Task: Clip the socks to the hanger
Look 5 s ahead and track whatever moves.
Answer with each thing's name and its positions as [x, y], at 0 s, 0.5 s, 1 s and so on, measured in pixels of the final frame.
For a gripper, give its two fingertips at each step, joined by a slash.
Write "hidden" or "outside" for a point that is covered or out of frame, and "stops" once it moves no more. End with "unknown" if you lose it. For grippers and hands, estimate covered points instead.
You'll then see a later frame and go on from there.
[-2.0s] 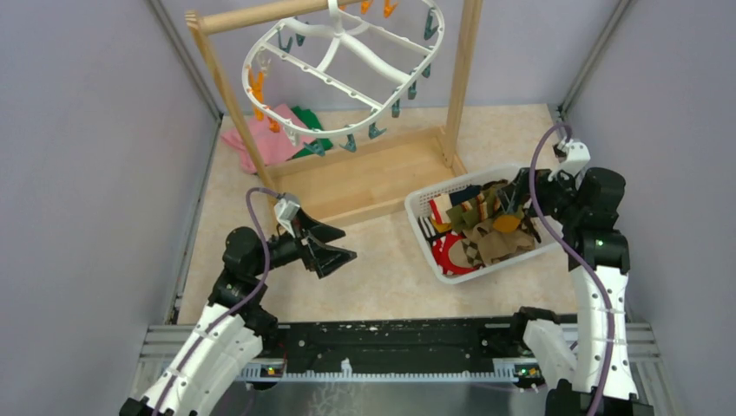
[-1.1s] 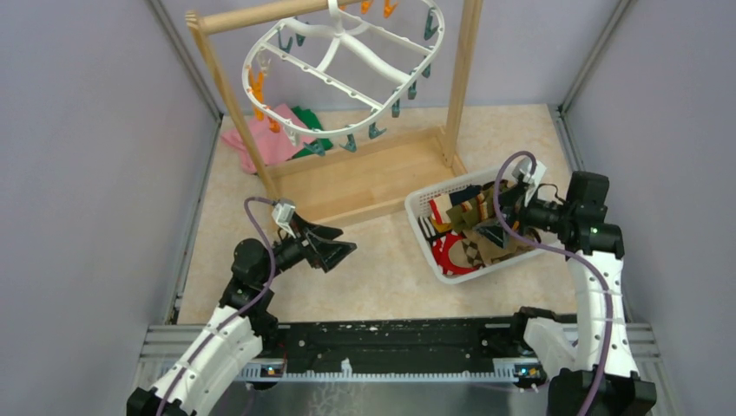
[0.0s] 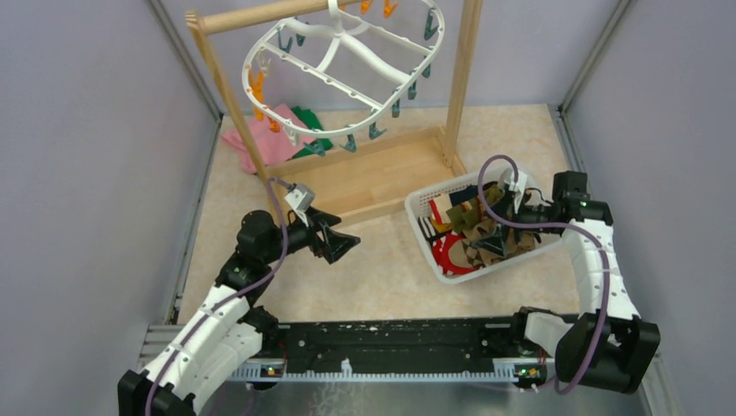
robot's left gripper: [341, 220]/[359, 238] [343, 220]/[362, 236] [348, 222]/[365, 236] [367, 239]/[378, 250] [365, 229]/[376, 244] [364, 231]/[375, 245] [364, 231]/[375, 246] [366, 230]/[377, 246] [375, 238]/[380, 262] stops
robot's right gripper: [472, 242]/[482, 214] [476, 234]/[486, 208] [478, 217]/[490, 196] [470, 231]/[475, 208] [472, 225]/[469, 211] [472, 220]/[469, 209] [471, 218]/[469, 204] [473, 219]/[473, 219] [476, 205]/[476, 203] [472, 231]/[472, 220] [474, 228]/[476, 215]

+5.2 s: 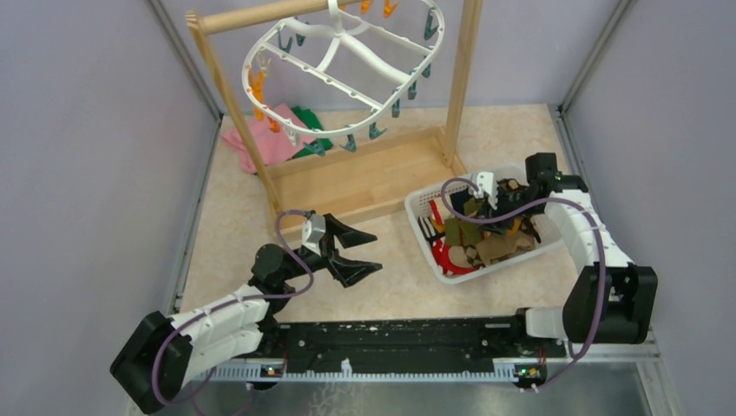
olive striped sock with orange toe: [477, 225] [476, 227] [478, 223] [479, 205] [462, 190] [428, 202] [405, 213] [403, 213] [402, 213] [398, 218] [400, 233]
robot's left gripper: [377, 238]/[382, 264] [377, 239]/[382, 265] [379, 241]/[384, 267] [388, 245]/[391, 277] [395, 221]/[401, 255] [388, 215]/[393, 238] [377, 212]/[379, 229] [378, 209]/[380, 214] [380, 205]/[383, 213] [381, 209]/[381, 209] [394, 233]/[394, 233]
robot's right gripper: [475, 228]/[476, 215] [477, 230]/[478, 215] [478, 226]/[478, 225] [479, 194]/[479, 193] [478, 155]/[478, 154] [416, 187]/[416, 186] [400, 191]/[400, 190] [397, 192]/[397, 191] [395, 192]/[395, 192] [400, 207]/[394, 189] [407, 217]/[397, 185]

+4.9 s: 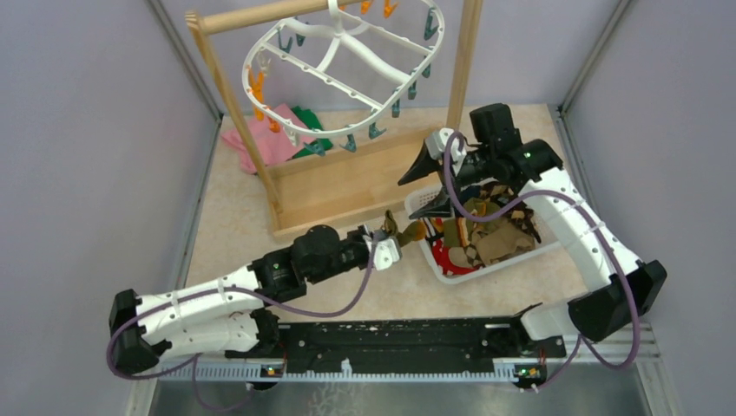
olive striped sock with orange toe: [400, 231] [396, 237] [392, 242] [388, 247] [385, 260] [390, 257] stops
robot's left gripper: [394, 232]/[394, 232] [386, 242]/[386, 244] [387, 245]/[387, 245] [378, 240]/[378, 240] [373, 233]/[375, 237] [367, 235]/[379, 258] [370, 221]/[383, 238] [383, 235]/[383, 236] [382, 231]/[389, 242] [386, 236]/[386, 236] [380, 231]/[380, 231]
robot's right gripper: [408, 216]/[397, 186] [398, 249]/[376, 219] [398, 253]/[377, 225] [390, 245]/[380, 229] [383, 233]/[382, 232] [389, 228]/[389, 227] [389, 228]/[389, 227] [390, 228]/[389, 227] [391, 226]/[391, 225] [391, 226]/[390, 225] [408, 194]/[401, 167]

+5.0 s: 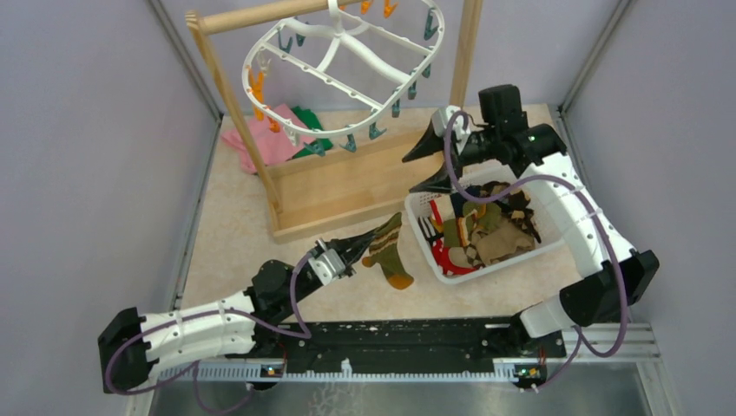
olive striped sock with orange toe: [389, 253] [388, 253] [387, 253] [386, 253] [385, 254] [385, 254] [385, 255] [378, 255] stops
robot's left gripper: [380, 231]/[380, 231] [377, 229]/[377, 229] [376, 230]/[376, 230] [376, 233]/[376, 233] [375, 235]/[375, 235] [375, 236]/[375, 236] [377, 237]/[377, 237] [366, 234]/[366, 234] stops
robot's right gripper: [408, 190]/[401, 163] [395, 159]/[393, 130] [388, 154]/[385, 124] [375, 156]/[375, 125] [367, 150]/[367, 118] [360, 160]/[361, 129] [367, 169]/[371, 140] [358, 189]/[364, 155] [351, 175]/[358, 139] [347, 164]/[358, 128] [347, 157]/[359, 121]

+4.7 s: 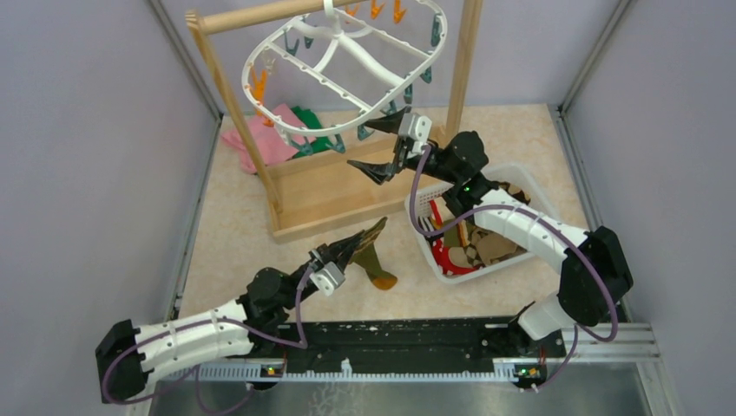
robot's right gripper: [347, 160]/[359, 123] [347, 156]/[360, 120] [345, 152]/[359, 116] [345, 154]/[357, 118] [345, 156]/[356, 120] [348, 151]/[360, 114] [349, 151]/[359, 116] [347, 153]/[358, 117] [341, 155]/[351, 121] [333, 151]/[344, 116] [332, 151]/[341, 120]

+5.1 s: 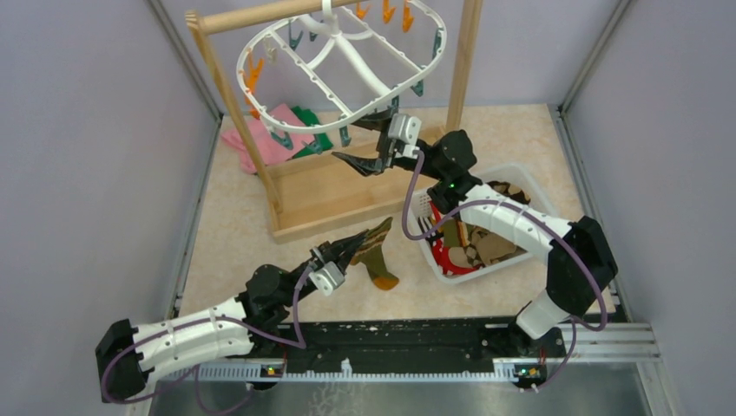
olive striped sock with orange toe: [374, 254] [374, 254] [374, 254] [374, 254] [368, 241] [360, 230] [359, 227] [353, 195] [354, 190] [354, 186] [352, 183]
robot's left gripper: [370, 233]/[370, 233] [369, 232]/[369, 232] [369, 232]/[369, 232] [369, 233]/[369, 233] [361, 215]/[361, 215] [353, 202]/[353, 202] [350, 195]/[350, 195] [347, 168]/[347, 168] [346, 156]/[346, 156] [344, 152]/[344, 152] [339, 147]/[339, 147]
robot's right gripper: [331, 152]/[340, 121] [326, 149]/[335, 119] [327, 145]/[334, 122] [330, 132]/[333, 124] stops

